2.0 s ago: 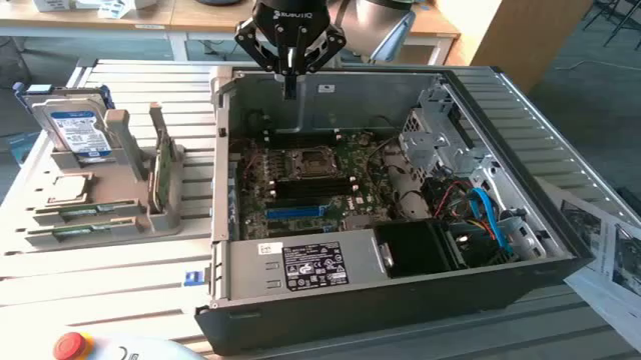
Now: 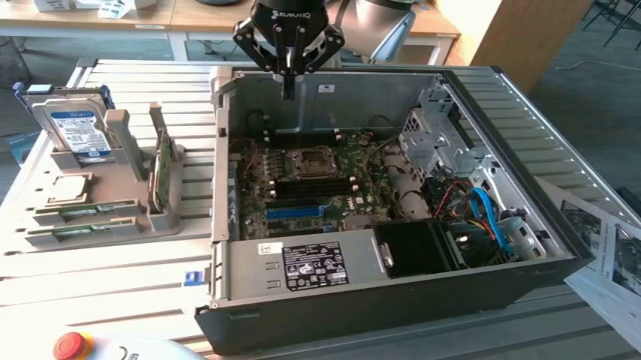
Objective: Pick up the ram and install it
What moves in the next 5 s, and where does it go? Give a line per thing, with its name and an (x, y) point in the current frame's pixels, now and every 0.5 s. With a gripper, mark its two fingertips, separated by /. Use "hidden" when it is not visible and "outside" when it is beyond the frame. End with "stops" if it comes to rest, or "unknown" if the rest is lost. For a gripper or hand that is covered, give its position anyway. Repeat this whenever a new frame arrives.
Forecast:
gripper: (286, 95)/(286, 95) (283, 95)/(283, 95) (278, 95)/(278, 95) (272, 95)/(272, 95) (265, 95)/(265, 95) (256, 94)/(256, 94) (246, 94)/(246, 94) (236, 94)/(235, 94) (224, 93)/(224, 93) (212, 93)/(212, 93) (201, 92)/(201, 92)

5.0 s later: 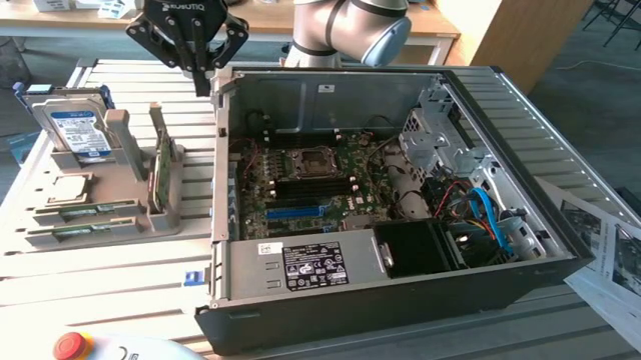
gripper: (201, 92)/(201, 92) (190, 92)/(190, 92) (179, 91)/(179, 91) (169, 91)/(169, 91) (160, 90)/(160, 90) (151, 89)/(151, 89) (142, 88)/(142, 88) (133, 88)/(133, 88) (122, 87)/(122, 87) (111, 86)/(111, 86) (100, 86)/(100, 86)

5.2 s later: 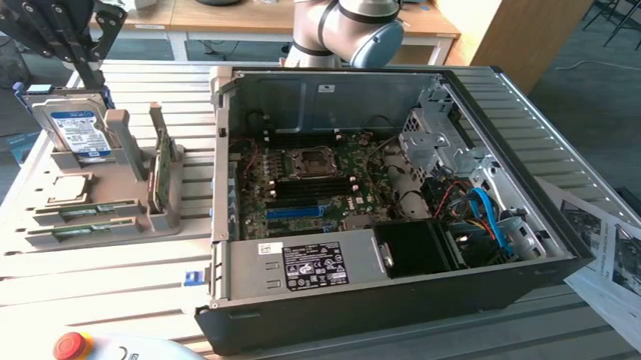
gripper: (96, 86)/(95, 86) (85, 86)/(85, 85) (75, 85)/(75, 85) (66, 85)/(66, 85) (58, 85)/(57, 85) (56, 85)/(56, 85) stops

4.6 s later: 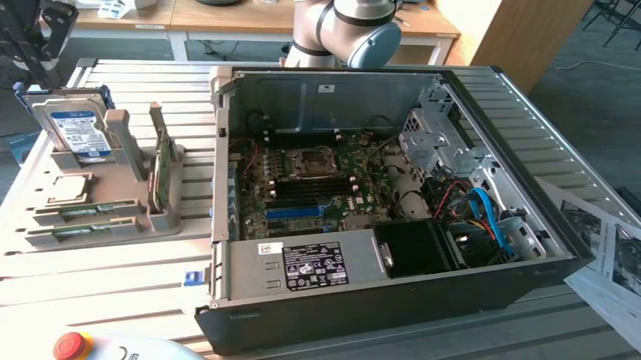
gripper: (55, 86)/(54, 86) (53, 89)/(53, 89) (51, 91)/(51, 91) (50, 94)/(49, 94) stops

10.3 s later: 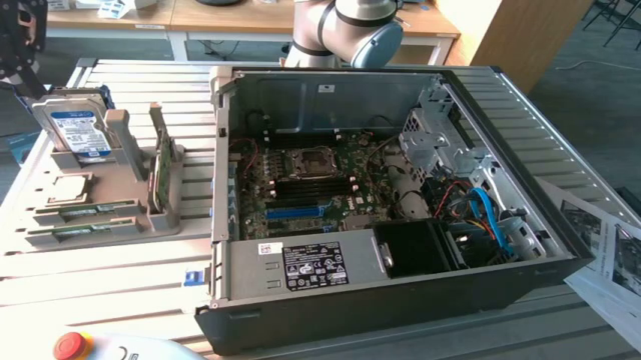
gripper: (37, 97)/(36, 97) (36, 97)/(35, 97) (35, 97)/(35, 97) (34, 97)/(34, 98) (33, 98)/(33, 98) (33, 98)/(33, 98) (33, 98)/(33, 98) (35, 101)/(35, 101) (37, 105)/(37, 105) (40, 109)/(39, 109) (42, 114)/(42, 114)

